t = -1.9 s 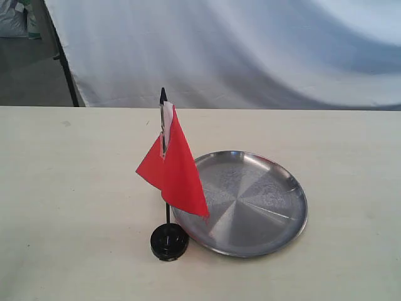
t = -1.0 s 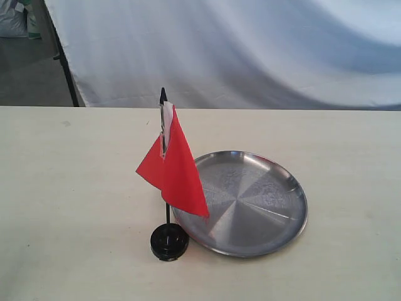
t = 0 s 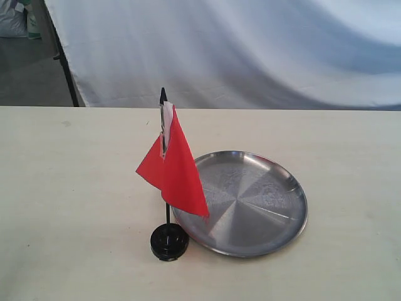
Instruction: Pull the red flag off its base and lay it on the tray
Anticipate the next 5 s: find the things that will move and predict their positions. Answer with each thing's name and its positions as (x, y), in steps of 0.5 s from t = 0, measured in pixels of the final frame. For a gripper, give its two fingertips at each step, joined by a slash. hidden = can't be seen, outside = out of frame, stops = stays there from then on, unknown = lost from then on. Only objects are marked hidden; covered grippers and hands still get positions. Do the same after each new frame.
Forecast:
red flag on black pole: (172, 163) (172, 163) (172, 163) (172, 163) (168, 162) (165, 163) (163, 165) (163, 166) (193, 153) (223, 140) (242, 142)
robot's right gripper: outside outside outside (263, 187)/(263, 187) (203, 210)/(207, 207) (170, 210)/(198, 193) (168, 243)/(194, 225) (163, 218)/(190, 201) (170, 212)/(173, 210) (185, 144)/(188, 143) (234, 204)/(237, 203)

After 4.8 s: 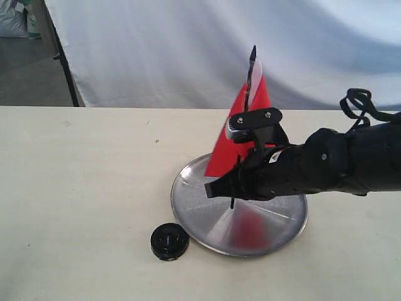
red flag on black pole: (241, 132) (243, 158) (245, 185) stops
robot's right gripper: (229, 183)/(232, 182) (221, 222)/(251, 213) (221, 226)/(248, 217) (238, 158)/(239, 157) (260, 110)/(260, 109) (352, 185)/(352, 184) outside outside (399, 250)/(399, 250) outside outside

